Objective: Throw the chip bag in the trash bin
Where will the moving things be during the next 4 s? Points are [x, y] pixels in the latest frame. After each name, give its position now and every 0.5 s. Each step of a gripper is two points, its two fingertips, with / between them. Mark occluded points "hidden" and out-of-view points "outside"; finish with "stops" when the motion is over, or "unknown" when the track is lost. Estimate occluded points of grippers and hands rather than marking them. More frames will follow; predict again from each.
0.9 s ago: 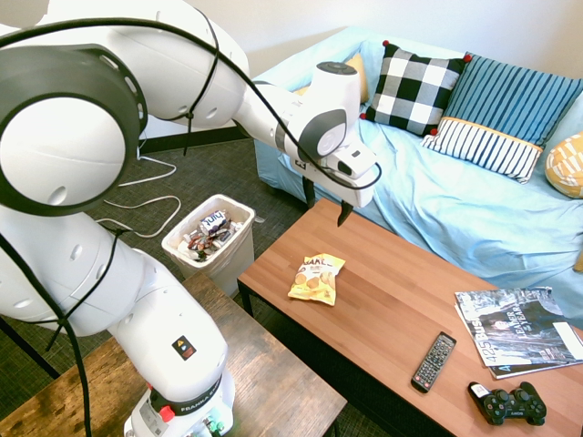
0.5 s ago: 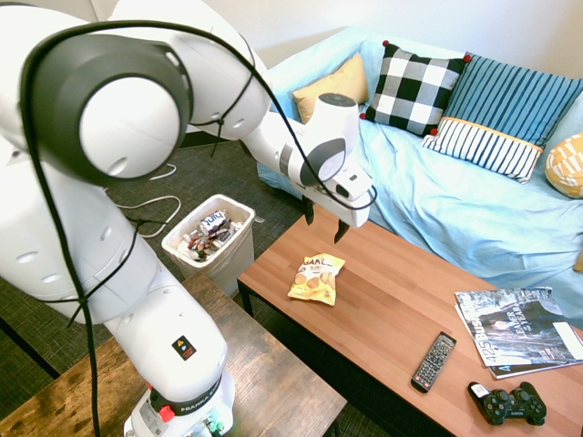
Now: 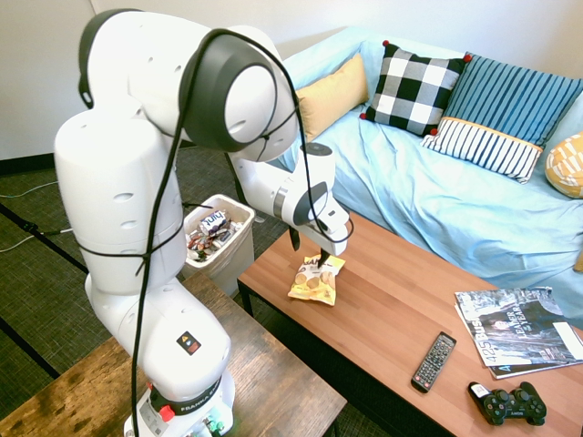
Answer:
yellow chip bag: [317, 279] [317, 279] [317, 279] [318, 279] [318, 279] [314, 267] [267, 221] [230, 207] [208, 220]
gripper: [322, 267]/[301, 251] [323, 283]/[304, 268] [326, 286]/[307, 271] [321, 283]/[309, 272] [319, 282]/[312, 276] [315, 273]/[315, 273] [283, 223]/[283, 223] [206, 202]/[206, 202] [204, 221]/[204, 221]

